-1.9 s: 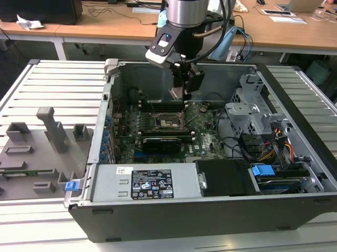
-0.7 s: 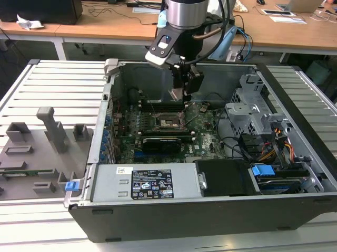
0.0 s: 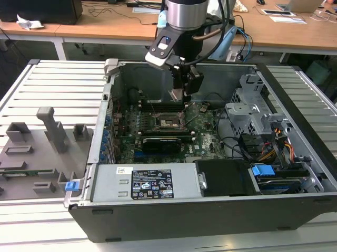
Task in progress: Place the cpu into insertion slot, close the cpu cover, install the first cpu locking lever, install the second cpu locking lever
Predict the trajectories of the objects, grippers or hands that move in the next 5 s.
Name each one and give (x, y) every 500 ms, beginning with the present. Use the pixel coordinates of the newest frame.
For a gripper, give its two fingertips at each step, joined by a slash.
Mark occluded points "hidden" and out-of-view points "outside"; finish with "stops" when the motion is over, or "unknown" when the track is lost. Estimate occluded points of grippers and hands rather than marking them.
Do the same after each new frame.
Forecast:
silver square CPU: (178, 94) (178, 96) (177, 97) (177, 98) (177, 100) (175, 102) (174, 105) (173, 106) (172, 107) (172, 107) (171, 109)
gripper: (185, 102)/(178, 91) (185, 103)/(178, 92) (184, 105)/(177, 94) (184, 106)/(177, 95) (183, 107)/(176, 96) (182, 110)/(176, 99) (180, 112)/(175, 101) (178, 114)/(173, 103) (177, 115)/(173, 103) (176, 116)/(174, 105) (174, 118)/(172, 107)

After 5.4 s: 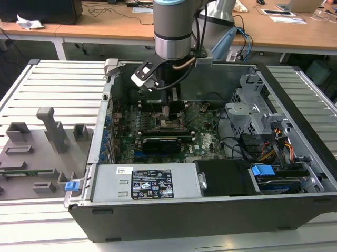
silver square CPU: (170, 111) (169, 113) (168, 115) (168, 118) (168, 119) stops
gripper: (173, 120)/(171, 108) (172, 122)/(170, 111) (171, 122)/(169, 111) (170, 125)/(169, 114) (170, 126)/(169, 116) (170, 127)/(169, 117) (170, 128)/(169, 117) (170, 128)/(169, 117) (170, 128)/(169, 116) (171, 125)/(170, 116) (171, 121)/(170, 119)

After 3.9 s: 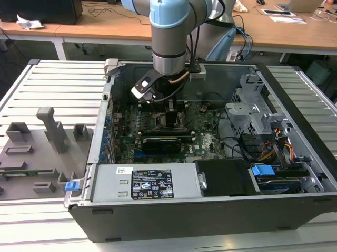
gripper: (170, 129)/(169, 116) (171, 126)/(169, 115) (171, 121)/(170, 118) (171, 119)/(171, 119) (171, 119)/(171, 119) (171, 118)/(171, 117) (171, 117)/(171, 117) (171, 116)/(171, 115) stops

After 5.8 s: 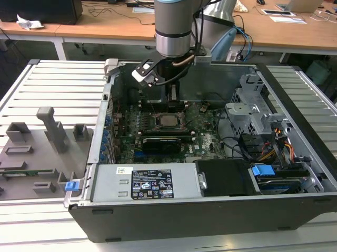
gripper: (171, 112)/(171, 112) (171, 112)/(171, 112) (171, 111)/(171, 111) (172, 110)/(172, 110) (172, 109)/(172, 109) (172, 109)/(172, 108) (172, 108)/(172, 108) (173, 108)/(173, 108) (176, 108)/(176, 107) (178, 107)/(178, 107) (185, 107)/(185, 107)

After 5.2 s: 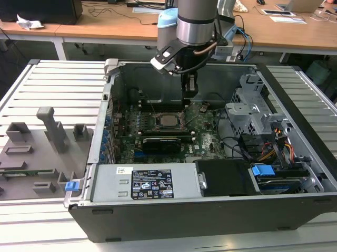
gripper: (185, 106)/(185, 106) (189, 105)/(189, 105) (195, 105)/(195, 105) (200, 105)/(200, 105) (203, 107)/(203, 107) (204, 109)/(204, 108) (203, 110)/(203, 110) (201, 110)/(201, 110) (199, 110)/(199, 110) (196, 110)/(196, 110) (195, 110)/(195, 110)

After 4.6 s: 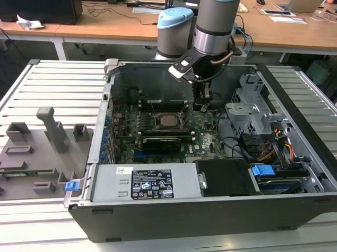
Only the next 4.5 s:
metal CPU socket cover: (185, 113) (184, 113) (183, 113) (182, 113) (181, 113) (179, 113) (173, 117) (169, 120) stops
gripper: (196, 110)/(196, 110) (194, 110)/(194, 110) (192, 110)/(192, 110) (190, 110)/(190, 110) (188, 110)/(188, 110) (187, 110)/(187, 110) (185, 110)/(185, 110) (183, 111)/(183, 111) (176, 113)/(176, 113) (172, 115)/(172, 115)

